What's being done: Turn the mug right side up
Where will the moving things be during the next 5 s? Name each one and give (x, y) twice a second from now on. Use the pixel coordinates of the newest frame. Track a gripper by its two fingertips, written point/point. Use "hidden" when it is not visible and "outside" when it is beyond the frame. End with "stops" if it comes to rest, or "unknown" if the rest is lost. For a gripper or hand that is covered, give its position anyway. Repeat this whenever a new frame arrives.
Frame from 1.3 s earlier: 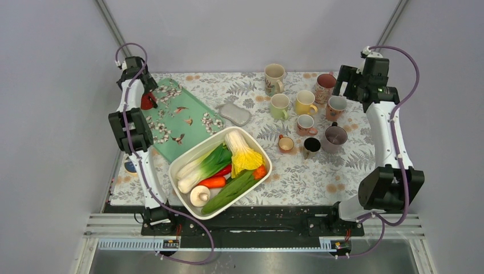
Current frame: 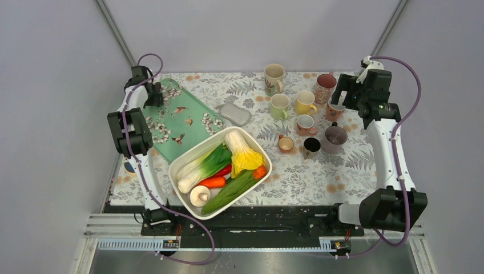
red mug: hidden hidden hidden (154, 97) (158, 107) (162, 108) (172, 89) (203, 86) (223, 89) (252, 91) (282, 94)
robot's left gripper: (146, 107)/(160, 105) (145, 94)/(158, 91) (148, 100)/(152, 99) (150, 103)/(152, 102) (153, 122)/(160, 121) (156, 121)/(158, 121) (171, 105)/(174, 105) (201, 104)/(202, 104) (222, 109)/(224, 109) (210, 109)/(223, 114) (188, 110)/(206, 119)
robot's right gripper: (333, 96)/(355, 101) (332, 99)/(355, 103) (332, 96)/(355, 100) (332, 97)/(355, 101) (332, 97)/(355, 100) (331, 97)/(354, 100) (281, 110)/(299, 108) (231, 105)/(241, 107) (223, 88)/(225, 91) (238, 91)/(239, 91) (322, 74)/(325, 74)

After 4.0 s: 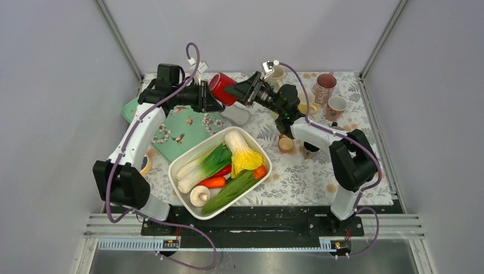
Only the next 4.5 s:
red mug: (223, 89) (252, 91) (282, 94) (296, 99) (274, 116) (269, 121) stops
robot's left gripper: (222, 109)/(224, 109) (211, 109)/(224, 115) (188, 110)/(206, 119) (184, 113)/(203, 121) (181, 114)/(200, 122) (181, 114)/(200, 122) (180, 115)/(199, 123) (176, 114)/(197, 120) (167, 121)/(189, 121) (163, 135)/(185, 134)
robot's right gripper: (223, 88)/(225, 91) (237, 91)/(238, 91) (322, 74)/(324, 74) (285, 104)/(287, 102) (264, 122)/(265, 120) (261, 130)/(263, 129) (256, 130)/(263, 125) (265, 112)/(284, 100) (322, 131)/(346, 132) (328, 138)/(350, 143)

